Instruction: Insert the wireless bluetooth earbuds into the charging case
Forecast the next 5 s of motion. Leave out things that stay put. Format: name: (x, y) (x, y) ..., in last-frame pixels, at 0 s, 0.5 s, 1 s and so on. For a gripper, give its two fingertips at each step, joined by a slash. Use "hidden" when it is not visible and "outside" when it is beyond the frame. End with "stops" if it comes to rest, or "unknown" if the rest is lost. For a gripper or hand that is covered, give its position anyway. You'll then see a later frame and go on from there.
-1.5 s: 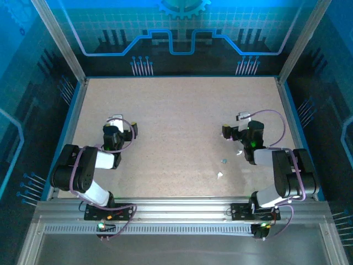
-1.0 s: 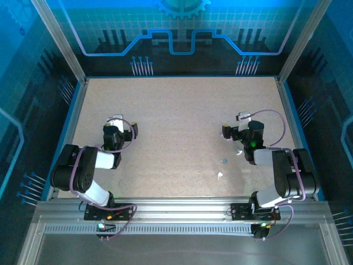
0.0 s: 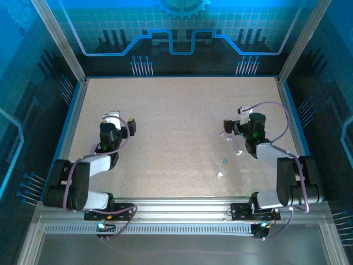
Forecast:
light blue charging case: hidden hidden (110, 126) (110, 127) (111, 127) (133, 134) (160, 143) (173, 149) (176, 154) (179, 158) (179, 158)
robot's left gripper: (111, 121)/(130, 119) (105, 115)/(123, 107) (103, 127)/(119, 120) (101, 129)/(116, 124) (104, 129)/(117, 125) (110, 129)/(120, 126) (151, 134)/(162, 135) (173, 156)/(184, 159) (170, 153)/(185, 157) (144, 141)/(161, 139) (133, 138)/(152, 134)
robot's right gripper: (228, 120)/(246, 117) (226, 108)/(241, 111) (219, 118)/(232, 121) (217, 121)/(231, 125) (217, 123)/(230, 127) (217, 124)/(230, 128) (220, 127)/(234, 132) (222, 130)/(235, 135) (214, 134)/(227, 137) (186, 147)/(196, 145) (176, 159)/(185, 156)

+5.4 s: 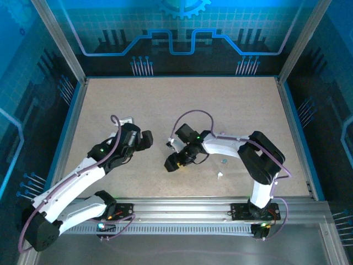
light blue charging case: hidden (172, 158) (172, 158) (170, 158) (168, 159) (167, 160) (171, 152) (185, 127) (187, 128) (188, 127) (188, 124)
robot's left gripper: (128, 139)/(147, 135) (118, 140)/(137, 134) (117, 141)/(137, 135) (117, 141)/(137, 136) (117, 141)/(137, 136) (118, 141)/(138, 136) (130, 141)/(148, 137) (168, 125)/(179, 122) (182, 128)/(188, 126) (184, 124)/(186, 123) (184, 123)/(186, 122)
robot's right gripper: (167, 170)/(176, 166) (163, 160)/(171, 153) (162, 157)/(169, 150) (168, 165)/(174, 157) (171, 166)/(175, 156) (169, 166)/(171, 157) (171, 160)/(173, 153) (184, 132)/(188, 125) (185, 134)/(188, 126) (189, 131)/(195, 119) (189, 131)/(194, 120)

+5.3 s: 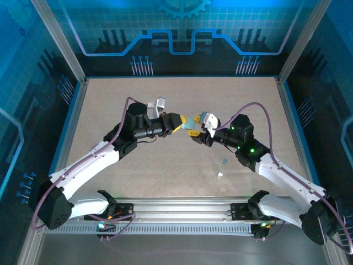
robot's left gripper: (184, 122)/(185, 120) (182, 123)/(186, 119) (181, 121)/(186, 129) (182, 123)/(185, 133) (183, 124)/(185, 133) (184, 126)/(186, 134) (184, 126)/(186, 132) (184, 126)/(186, 132) (184, 129)/(186, 136) (185, 129)/(186, 136) (185, 127)/(188, 138)
robot's right gripper: (189, 130)/(193, 121) (189, 128)/(192, 121) (188, 128)/(189, 121) (188, 131)/(189, 124) (188, 132)/(189, 125) (189, 133)/(189, 126) (189, 132)/(191, 123) (190, 131)/(192, 122) (191, 122)/(193, 115) (187, 122)/(188, 117) (187, 121)/(187, 120)

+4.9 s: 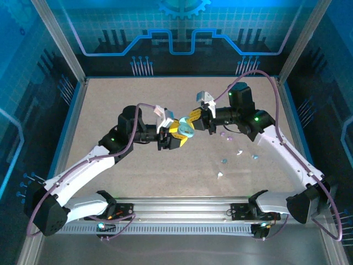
light blue charging case: (186, 128) (185, 127) (185, 127) (185, 127) (184, 127) (181, 130) (177, 132) stops
light blue earbud: (224, 161) (224, 161) (224, 161) (224, 161) (224, 161) (224, 161) (224, 161) (224, 160) (221, 161) (216, 157) (217, 157)
robot's left gripper: (185, 128)/(187, 138) (186, 126)/(189, 138) (186, 127)/(189, 137) (187, 128)/(189, 136) (185, 129)/(188, 136) (179, 132)/(182, 139) (178, 134)/(181, 140) stops
robot's right gripper: (187, 121)/(187, 119) (186, 121)/(187, 119) (187, 121)/(187, 119) (186, 122)/(187, 118) (192, 117)/(198, 106) (239, 139)/(248, 144) (228, 158)/(235, 163) (223, 159)/(229, 163) (220, 158)/(225, 161) (214, 156)/(219, 159) (215, 154)/(221, 157)

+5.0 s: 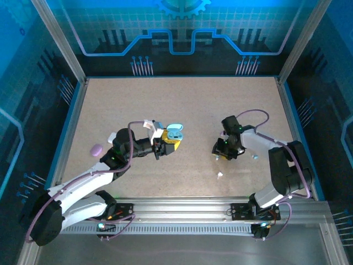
light blue charging case: (175, 132) (174, 132) (174, 132) (174, 132) (174, 132) (174, 132) (174, 132) (174, 132) (174, 132) (174, 129) (173, 123)
light blue earbud: (217, 157) (217, 157) (216, 157) (216, 157) (216, 157) (216, 157) (216, 158) (216, 158) (214, 155) (205, 140) (196, 124)
robot's left gripper: (176, 134)/(179, 141) (176, 134)/(179, 140) (176, 134)/(179, 140) (176, 134)/(179, 140) (176, 134)/(179, 140) (176, 134)/(179, 140) (176, 134)/(179, 140) (176, 134)/(179, 140) (176, 134)/(179, 140) (174, 130)/(177, 135) (174, 126)/(178, 130)
robot's right gripper: (215, 154)/(221, 156) (214, 151)/(219, 153) (216, 152)/(222, 154) (213, 153)/(218, 155) (212, 153)/(217, 154) (213, 155)/(217, 155) (213, 156)/(216, 156) (213, 156)/(217, 156) (213, 156)/(217, 156) (203, 133)/(206, 134) (195, 118)/(195, 121)

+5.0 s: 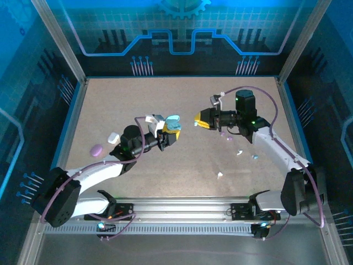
light blue charging case: (173, 123) (178, 122) (181, 120) (183, 120) stops
light blue earbud: (196, 124) (194, 122) (193, 122) (191, 123) (190, 123) (190, 125) stops
robot's left gripper: (174, 126)/(178, 130) (179, 124)/(183, 130) (182, 122)/(186, 128) (184, 122)/(187, 128) stops
robot's right gripper: (195, 119)/(195, 121) (193, 117)/(193, 119) (192, 117)/(193, 119) (190, 118)/(191, 120) (188, 117)/(189, 119) (188, 120)/(190, 122) (187, 120)/(190, 122) (189, 119)/(194, 121) (193, 120)/(195, 121) (189, 120)/(191, 121) (193, 118)/(197, 119)

